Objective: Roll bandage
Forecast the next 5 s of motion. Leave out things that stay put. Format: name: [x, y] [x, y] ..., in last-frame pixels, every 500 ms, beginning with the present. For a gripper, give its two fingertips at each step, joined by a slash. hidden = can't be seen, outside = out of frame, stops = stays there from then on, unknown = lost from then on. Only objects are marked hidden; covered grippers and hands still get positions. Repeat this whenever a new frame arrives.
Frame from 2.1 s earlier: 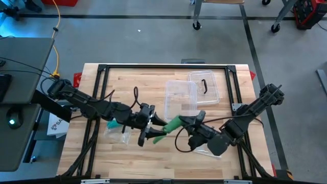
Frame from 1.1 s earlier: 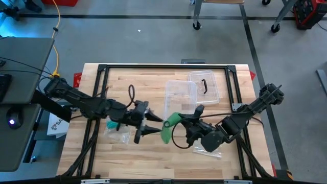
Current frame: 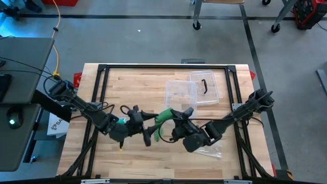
green bandage roll: [162, 120] [165, 118] [163, 121] [161, 120] [161, 120] [161, 124] [159, 130] [159, 129] [158, 130] [161, 127] [163, 123]
robot's left gripper: [159, 115]/[163, 123] [158, 111]/[162, 119] [160, 114]/[162, 122] [158, 112]/[161, 120] [160, 117]/[160, 119] [157, 120]/[158, 123] [155, 128]/[155, 131] [155, 128]/[155, 131] [155, 127]/[155, 130] [154, 120]/[154, 129] [157, 118]/[158, 126]
robot's right gripper: [170, 112]/[171, 110] [171, 114]/[171, 113] [169, 112]/[169, 111] [169, 118]/[169, 116] [168, 122]/[169, 117] [187, 127]/[187, 116] [177, 136]/[174, 124] [165, 135]/[163, 123] [165, 131]/[164, 123] [167, 124]/[167, 122] [170, 122]/[170, 120]

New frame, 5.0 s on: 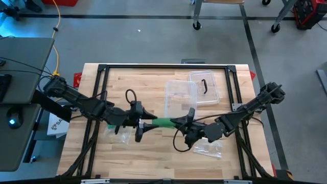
green bandage roll: [163, 123] [164, 126] [165, 126] [165, 125] [166, 126] [166, 128] [168, 129] [169, 130] [170, 131] [172, 129] [174, 127]
robot's left gripper: [157, 118]/[158, 126] [159, 123]/[159, 129] [157, 124]/[157, 127] [158, 123]/[158, 126] [159, 124]/[159, 127] [158, 125]/[159, 129] [159, 124]/[160, 134] [158, 123]/[158, 133] [167, 117]/[169, 127] [173, 140]/[173, 140] [171, 146]/[171, 146]
robot's right gripper: [170, 122]/[170, 120] [170, 124]/[170, 122] [173, 128]/[174, 118] [171, 130]/[171, 116] [167, 131]/[166, 120] [167, 128]/[166, 125] [171, 130]/[171, 128] [174, 133]/[174, 130] [173, 135]/[173, 132] [175, 136]/[176, 134] [179, 125]/[181, 122]

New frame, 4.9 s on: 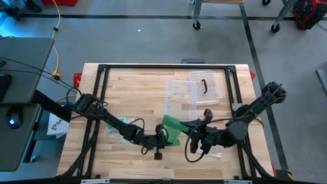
green bandage roll: [174, 128] [172, 134] [171, 136] [170, 135] [172, 135] [175, 132] [176, 134] [176, 136] stops
robot's left gripper: [172, 144]/[172, 144] [162, 158]/[162, 158] [160, 164]/[160, 164] [160, 151]/[159, 157] [168, 147]/[166, 156] [174, 130]/[172, 139] [178, 124]/[176, 136] [170, 126]/[169, 140] [169, 125]/[169, 139] [172, 128]/[170, 140] [171, 134]/[171, 136]
robot's right gripper: [179, 127]/[180, 124] [183, 119]/[184, 117] [178, 132]/[178, 130] [176, 132]/[176, 131] [179, 136]/[179, 134] [179, 136]/[179, 134] [178, 136]/[179, 134] [180, 137]/[181, 135] stops

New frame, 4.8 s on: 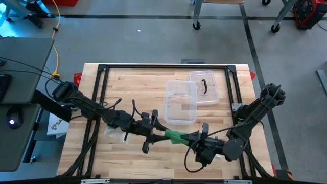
green bandage roll: [177, 137] [176, 137] [174, 133] [173, 135] [173, 135] [174, 135] [172, 141] [172, 139] [171, 137] [170, 135] [169, 130]
robot's left gripper: [171, 132]/[170, 138] [171, 132]/[170, 135] [167, 132]/[167, 135] [167, 132]/[167, 134] [167, 132]/[167, 135] [167, 133]/[167, 135] [167, 135]/[167, 138] [168, 133]/[165, 143] [170, 134]/[168, 141] [168, 136]/[167, 140] [167, 130]/[167, 134]
robot's right gripper: [180, 139]/[180, 137] [180, 140]/[180, 135] [187, 136]/[188, 126] [188, 138]/[189, 127] [183, 139]/[184, 129] [181, 141]/[182, 131] [180, 146]/[180, 142] [181, 137]/[181, 135] [181, 136]/[181, 134] [185, 138]/[186, 128] [178, 133]/[180, 123]

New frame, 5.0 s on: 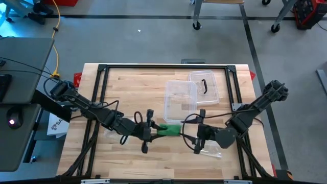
green bandage roll: [169, 130] [169, 130] [170, 129] [170, 133] [170, 135] [168, 137] [168, 139] [169, 140] [171, 140] [169, 136] [163, 137]
robot's left gripper: [167, 130]/[167, 134] [167, 129]/[167, 133] [168, 130]/[167, 134] [167, 135]/[166, 139] [163, 142]/[161, 146] [165, 138]/[163, 142] [165, 137]/[164, 141] [163, 142]/[160, 149] [164, 137]/[163, 142] [162, 137]/[162, 140] [155, 143]/[155, 145]
robot's right gripper: [178, 133]/[180, 123] [180, 134]/[181, 124] [177, 133]/[178, 123] [174, 124]/[174, 122] [173, 129]/[174, 122] [179, 148]/[177, 136] [170, 130]/[170, 127] [174, 119]/[174, 119] [176, 131]/[176, 131] [180, 124]/[180, 124] [174, 113]/[174, 113]

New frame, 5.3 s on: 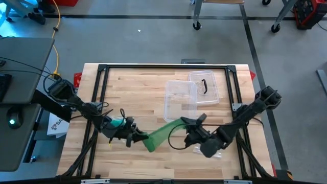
green bandage roll: [161, 135] [161, 136] [163, 137] [165, 139] [168, 134] [165, 132] [167, 134] [162, 135] [161, 132] [162, 129] [163, 127]
robot's left gripper: [148, 137]/[148, 139] [147, 139]/[147, 140] [151, 140]/[150, 142] [156, 130]/[155, 132] [158, 127]/[157, 129] [157, 129]/[156, 131] [157, 129]/[155, 132] [157, 132]/[155, 135] [157, 127]/[156, 130] [158, 124]/[157, 127] [159, 122]/[158, 125]
robot's right gripper: [180, 117]/[180, 117] [181, 118]/[181, 118] [179, 119]/[179, 118] [184, 146]/[184, 138] [183, 131]/[184, 123] [173, 123]/[177, 111] [173, 127]/[178, 116] [174, 146]/[174, 132] [177, 153]/[178, 139] [170, 148]/[174, 133] [168, 146]/[171, 131]

